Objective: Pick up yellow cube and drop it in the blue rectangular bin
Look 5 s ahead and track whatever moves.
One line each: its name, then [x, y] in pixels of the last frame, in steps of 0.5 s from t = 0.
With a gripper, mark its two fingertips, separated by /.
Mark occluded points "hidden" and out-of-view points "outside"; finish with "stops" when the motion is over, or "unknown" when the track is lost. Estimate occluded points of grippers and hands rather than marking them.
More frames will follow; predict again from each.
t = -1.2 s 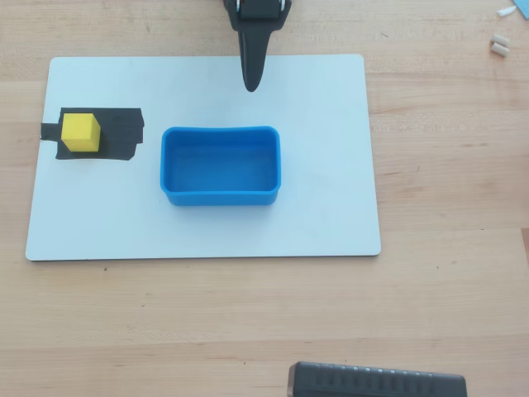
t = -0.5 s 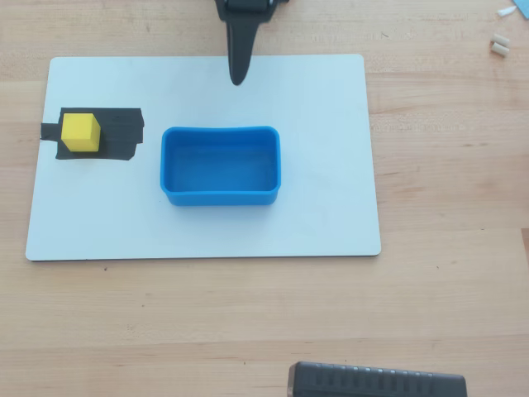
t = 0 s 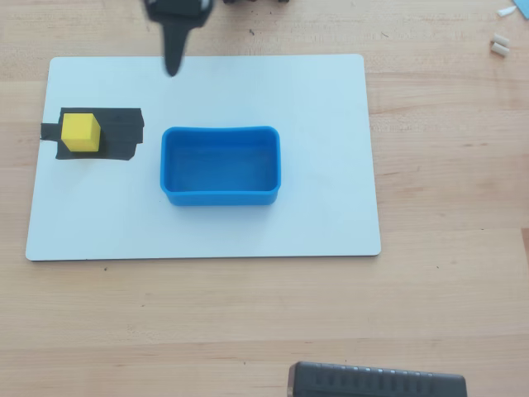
yellow cube: [81, 132] [81, 132] [81, 132] [81, 132] [81, 132] [81, 130] [86, 123] [118, 115] [185, 118] [215, 146] [220, 157]
gripper: [171, 73]/[171, 73] [109, 93]/[109, 93] [77, 105]/[77, 105] [75, 107]/[68, 128] [89, 113]/[77, 156] [98, 119]/[89, 162] [98, 116]/[91, 142] [131, 91]/[123, 119] [211, 110]/[210, 136] [228, 130]/[228, 155] [233, 105]/[233, 111]

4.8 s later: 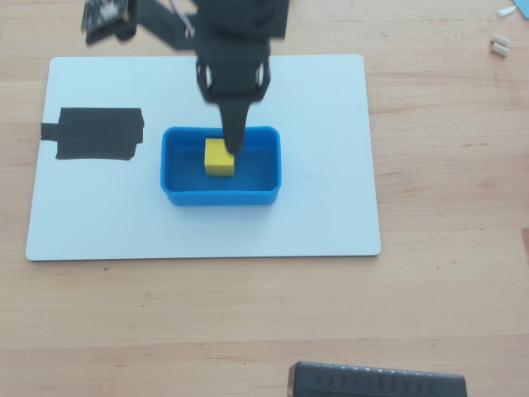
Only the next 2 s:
gripper: [232, 125]/[234, 152] [241, 81]/[241, 81] [243, 85]/[243, 85] stops

